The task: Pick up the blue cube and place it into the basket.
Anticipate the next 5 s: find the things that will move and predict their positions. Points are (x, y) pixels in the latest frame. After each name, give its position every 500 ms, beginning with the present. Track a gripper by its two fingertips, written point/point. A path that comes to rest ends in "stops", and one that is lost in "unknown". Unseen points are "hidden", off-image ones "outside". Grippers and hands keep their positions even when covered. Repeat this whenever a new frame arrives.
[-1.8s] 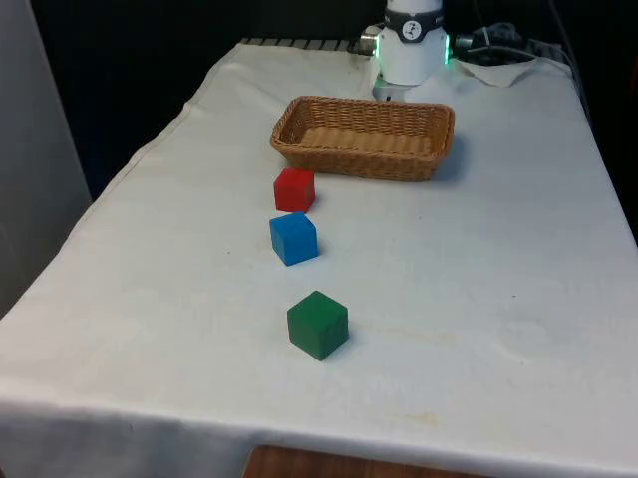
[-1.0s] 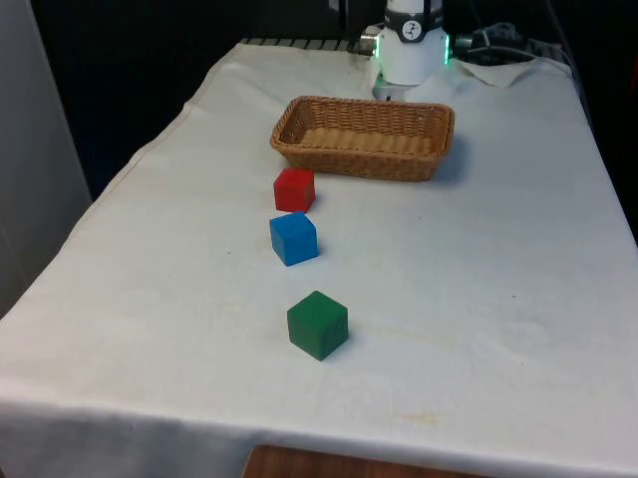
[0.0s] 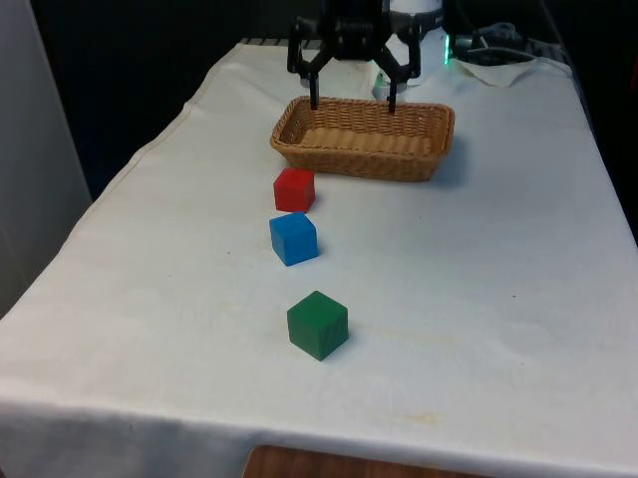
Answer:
black robot gripper: (314, 109)/(392, 113) (306, 138)/(383, 140) (294, 166)/(368, 165) (281, 189)/(353, 186) (269, 212)/(339, 205) (256, 233)/(324, 224) (252, 245)/(319, 234) (252, 248)/(320, 237) (252, 248)/(320, 237) (253, 246)/(321, 235) (261, 247)/(315, 238)

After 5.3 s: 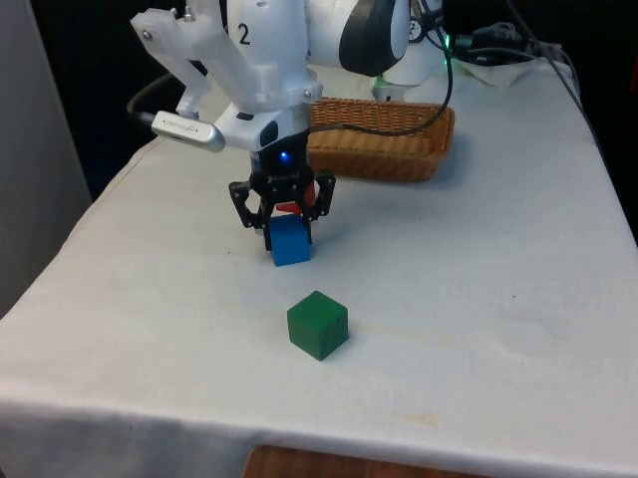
blue cube: (290, 240) (288, 228) (291, 197) (297, 170) (301, 147) (308, 126) (323, 106) (335, 97) (346, 90) (355, 88) (358, 97)
black robot gripper: (268, 249)/(310, 243) (267, 237)/(309, 231) (271, 206)/(313, 201) (276, 180)/(318, 173) (281, 157)/(322, 150) (289, 135)/(330, 129) (304, 116)/(344, 111) (317, 107)/(355, 101) (329, 100)/(366, 92) (338, 98)/(374, 92) (341, 106)/(376, 101)

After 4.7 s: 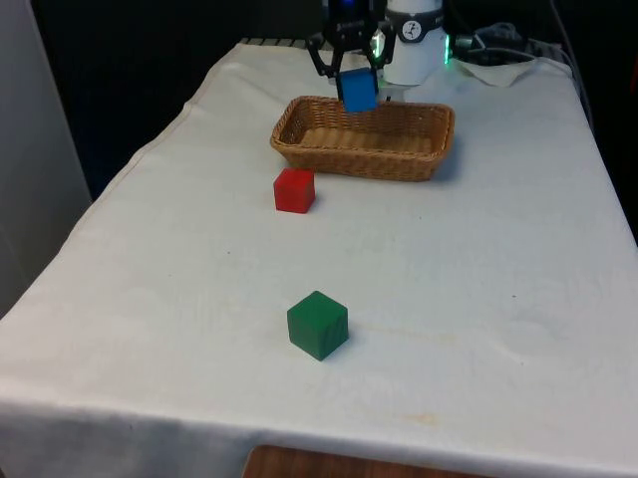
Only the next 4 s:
blue cube: (358, 90) (358, 102) (356, 117) (356, 125) (357, 131) stops
black robot gripper: (341, 100)/(377, 94) (341, 111)/(376, 107) (339, 125)/(374, 122) (331, 126)/(377, 122) (324, 125)/(379, 120) (321, 114)/(378, 109) (317, 96)/(377, 89) (306, 82)/(370, 75) (295, 78)/(361, 71)

